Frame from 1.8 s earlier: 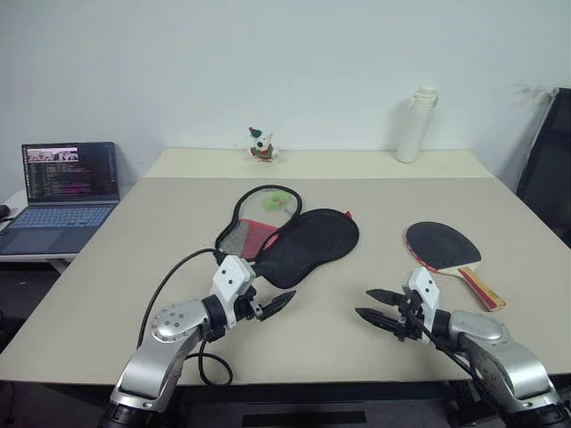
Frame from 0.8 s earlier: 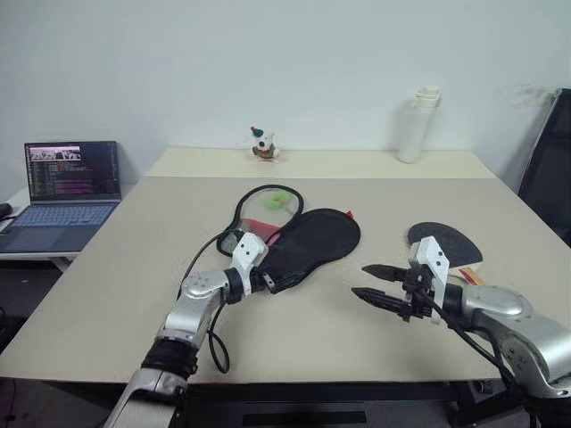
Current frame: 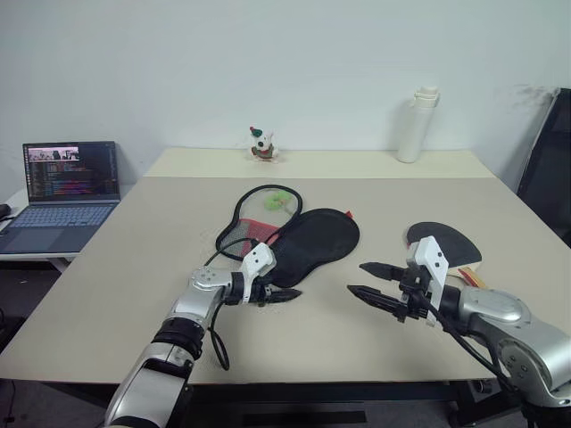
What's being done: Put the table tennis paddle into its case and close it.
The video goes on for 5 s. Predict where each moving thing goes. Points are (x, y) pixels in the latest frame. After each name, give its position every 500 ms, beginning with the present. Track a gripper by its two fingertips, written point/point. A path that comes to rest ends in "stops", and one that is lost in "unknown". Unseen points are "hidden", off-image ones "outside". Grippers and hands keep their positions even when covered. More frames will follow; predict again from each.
black and red paddle case: (288, 235) (309, 240) (332, 247) (329, 246) (330, 246) (330, 245) (334, 250) (345, 265) stops
green plush zipper charm: (278, 201) (290, 205) (304, 212) (302, 212) (302, 212) (302, 212) (305, 215) (314, 225) stops
left gripper: (287, 276)/(302, 292) (320, 283)/(328, 290) (351, 287)/(353, 291) (333, 281)/(349, 305) (294, 262)/(308, 286) (273, 250)/(284, 274) (280, 250)/(290, 276) (288, 256)/(297, 283) (292, 258)/(300, 285) (293, 259)/(301, 285) (299, 258)/(307, 286)
right gripper: (359, 266)/(346, 286) (369, 263)/(356, 282) (382, 264)/(368, 283) (390, 257)/(375, 271) (374, 261)/(357, 274) (350, 269)/(338, 277) (335, 288)/(332, 291) (358, 310)/(355, 314) (367, 302)/(365, 305) (387, 286)/(374, 297) (431, 270)/(407, 285)

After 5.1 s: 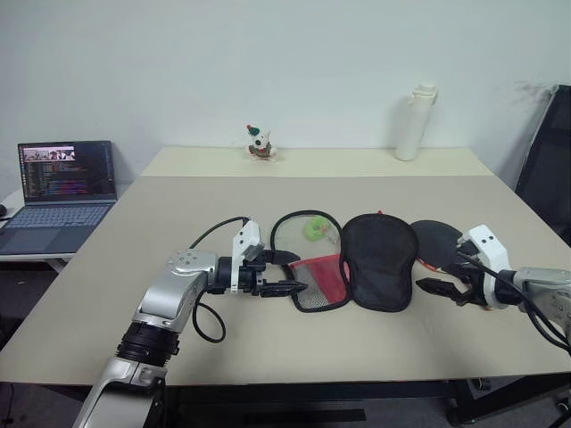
table tennis paddle: (450, 256) (450, 256) (448, 255) (462, 240) (399, 213) (373, 225) (370, 238) (370, 245) (372, 246) stops
left gripper: (301, 258)/(309, 286) (304, 256)/(311, 284) (304, 256)/(311, 284) (304, 256)/(311, 284) (300, 257)/(307, 285) (296, 257)/(304, 285) (295, 257)/(303, 285) (295, 258)/(303, 286) (280, 254)/(292, 278) (260, 258)/(264, 265) (285, 260)/(286, 263)
right gripper: (441, 267)/(415, 283) (477, 258)/(452, 269) (465, 267)/(443, 278) (478, 258)/(462, 264) (414, 238)/(401, 242) (385, 251)/(372, 253) (379, 261)/(366, 264) (383, 262)/(360, 262) (357, 248)/(334, 263) (372, 226)/(347, 248) (377, 226)/(351, 249)

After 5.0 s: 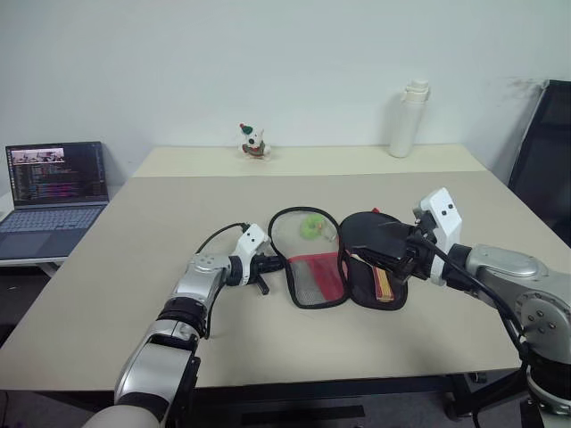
black and red paddle case: (342, 259) (367, 250) (374, 254) (375, 256) (369, 257) (361, 257) (333, 276) (310, 302) (314, 304) (318, 307) (319, 308)
table tennis paddle: (375, 247) (375, 247) (375, 247) (375, 247) (369, 247) (362, 248) (334, 263) (312, 287) (315, 289) (318, 290) (319, 291)
green plush zipper charm: (311, 226) (311, 226) (311, 226) (311, 226) (307, 227) (303, 227) (282, 236) (265, 247) (266, 249) stops
left gripper: (285, 260)/(286, 263) (337, 226)/(338, 229) (343, 219)/(345, 222) (309, 227)/(310, 230) (295, 238)/(295, 240) (287, 249)/(288, 251) (278, 276)/(279, 279) (272, 298)/(273, 301) (267, 286)/(268, 289) (262, 274)/(263, 277) (247, 245)/(262, 258)
right gripper: (377, 226)/(351, 249) (406, 227)/(379, 249) (434, 236)/(403, 252) (427, 251)/(397, 259) (403, 259)/(383, 264) (376, 265)/(368, 269) (343, 285)/(339, 288) (325, 308)/(321, 315) (339, 297)/(326, 315) (353, 286)/(331, 315) (351, 268)/(332, 298)

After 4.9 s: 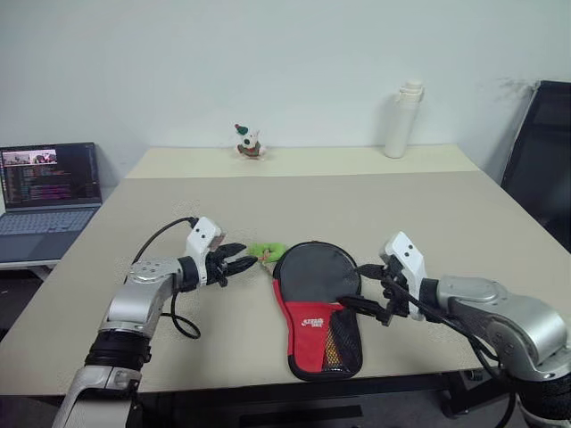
table tennis paddle: (319, 291) (319, 291) (319, 291) (319, 291) (317, 292) (316, 292) (320, 293) (325, 295) stops
green plush zipper charm: (268, 252) (268, 252) (269, 252) (269, 252) (271, 238) (289, 223) (313, 224) (334, 232) (355, 241) stops
left gripper: (246, 246)/(259, 259) (252, 241)/(273, 255) (258, 245)/(276, 259) (264, 251)/(271, 257) (269, 238)/(271, 241) (288, 221)/(290, 224) (312, 220)/(315, 224) (333, 227)/(336, 232) (354, 233)/(358, 239) (309, 225)/(324, 242) (275, 229)/(288, 249)
right gripper: (355, 269)/(336, 300) (334, 260)/(315, 291) (328, 249)/(307, 276) (315, 268)/(293, 296) (310, 276)/(288, 305) (310, 279)/(288, 307) (309, 282)/(286, 311) (305, 286)/(283, 314) (302, 290)/(280, 318) (338, 266)/(314, 286) (365, 256)/(345, 265)

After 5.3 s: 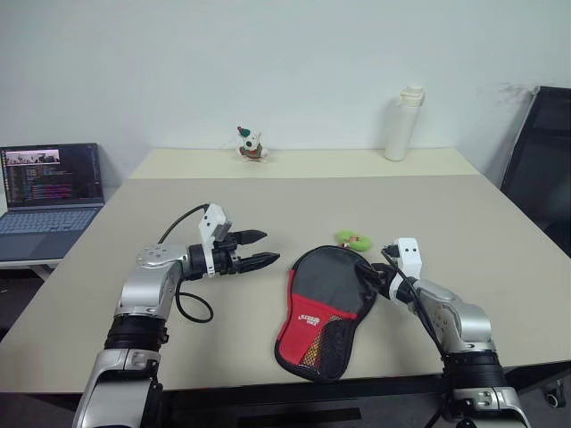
table tennis paddle: (329, 294) (325, 294) (320, 294) (315, 293) (315, 293) (316, 294) (318, 294) (321, 295) (325, 295) (329, 295) (335, 296)
green plush zipper charm: (353, 241) (348, 241) (341, 241) (334, 242) (334, 242) (335, 241) (338, 240) (356, 243) (373, 247) (389, 264) (396, 336)
left gripper: (268, 235)/(280, 255) (269, 238)/(282, 260) (270, 243)/(283, 265) (271, 247)/(285, 270) (300, 250)/(310, 277) (310, 266)/(320, 292) (311, 266)/(321, 292) (314, 266)/(324, 292) (317, 266)/(328, 291) (321, 266)/(332, 290) (326, 265)/(338, 288)
right gripper: (369, 264)/(355, 265) (362, 262)/(353, 266) (360, 261)/(349, 268) (358, 259)/(345, 269) (371, 237)/(349, 250) (358, 223)/(337, 231) (341, 242)/(335, 245) (360, 245)/(355, 249) (379, 249)/(375, 252) (395, 267)/(393, 269) (400, 342)/(397, 345)

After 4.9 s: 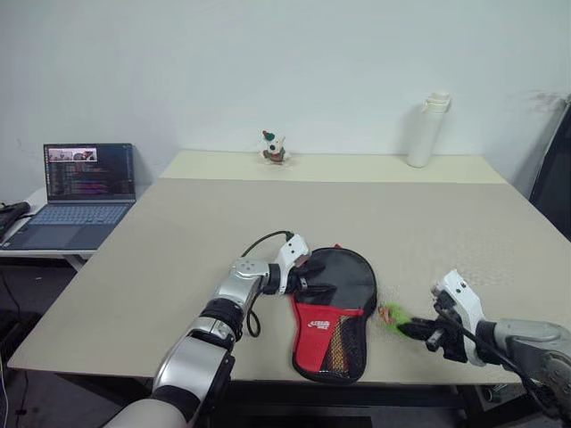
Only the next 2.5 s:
green plush zipper charm: (397, 319) (393, 402) (380, 418) (365, 400) (343, 401) (340, 399)
left gripper: (326, 265)/(337, 288) (329, 265)/(342, 288) (330, 265)/(343, 288) (322, 262)/(334, 286) (280, 250)/(292, 277) (263, 254)/(280, 278)
right gripper: (400, 325)/(397, 327) (401, 411)/(398, 415) (392, 421)/(389, 424) (383, 364)/(368, 387) (392, 248)/(380, 268) (405, 235)/(394, 251)

